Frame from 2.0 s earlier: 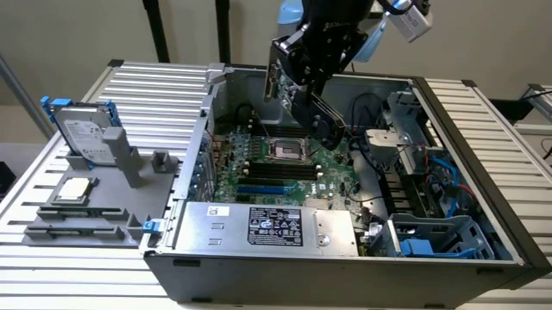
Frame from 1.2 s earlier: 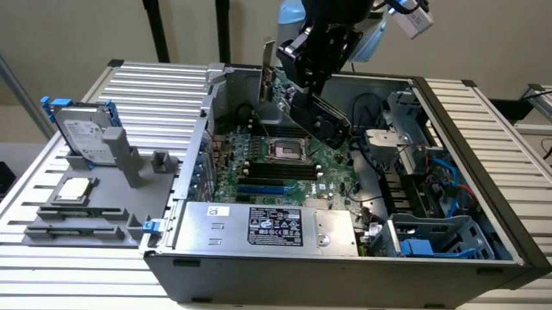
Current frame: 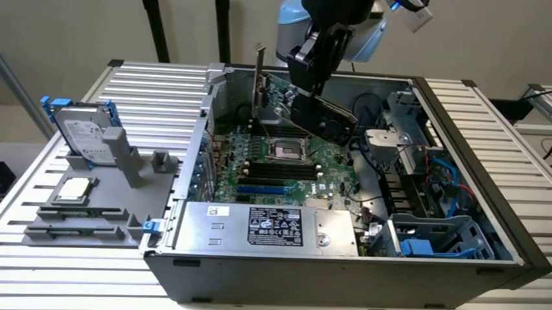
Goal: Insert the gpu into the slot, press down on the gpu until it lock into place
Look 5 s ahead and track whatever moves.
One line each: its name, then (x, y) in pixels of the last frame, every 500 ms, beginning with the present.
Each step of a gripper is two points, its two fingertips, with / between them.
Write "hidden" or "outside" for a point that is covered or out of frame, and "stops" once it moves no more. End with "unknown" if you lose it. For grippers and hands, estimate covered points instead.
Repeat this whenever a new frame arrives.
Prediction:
graphics card with black cooler: (303, 108) (302, 108) (302, 109) (301, 109) (301, 109) (300, 110) (299, 110) (298, 111) (297, 113) (293, 115) (289, 118)
gripper: (310, 100)/(304, 105) (310, 100)/(305, 106) (309, 100)/(305, 106) (308, 99)/(306, 106) (307, 99)/(305, 106) (306, 100)/(305, 107) (305, 101)/(305, 108) (303, 101)/(304, 109) (303, 103)/(304, 110) (299, 106)/(300, 113) (294, 109)/(295, 117)

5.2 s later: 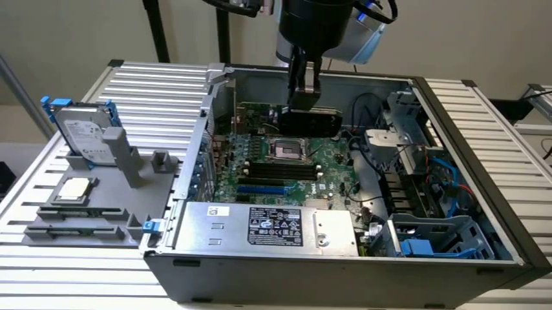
graphics card with black cooler: (287, 119) (285, 120) (284, 121) (284, 121) (282, 124) (281, 130) (278, 136) (276, 142) (274, 148) (271, 154) (268, 159)
gripper: (292, 110)/(293, 117) (289, 111)/(290, 119) (289, 111)/(290, 119) (289, 112)/(290, 119) (288, 114)/(289, 121) (287, 119)/(287, 127) (284, 126)/(285, 133) (282, 132)/(282, 140) (280, 139)/(280, 146) (277, 144)/(277, 151) (275, 148)/(274, 156)

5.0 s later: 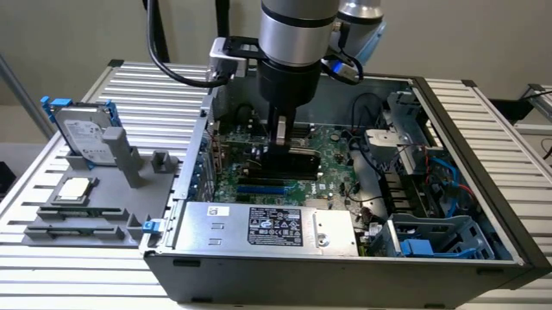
graphics card with black cooler: (268, 159) (266, 162) (265, 166) (265, 169) (265, 170) (264, 171) (262, 171) stops
gripper: (275, 148)/(274, 156) (272, 152)/(272, 160) (271, 156)/(271, 163) (271, 160)/(271, 167) (271, 161)/(270, 169) (271, 161)/(270, 169) (269, 163)/(268, 170) stops

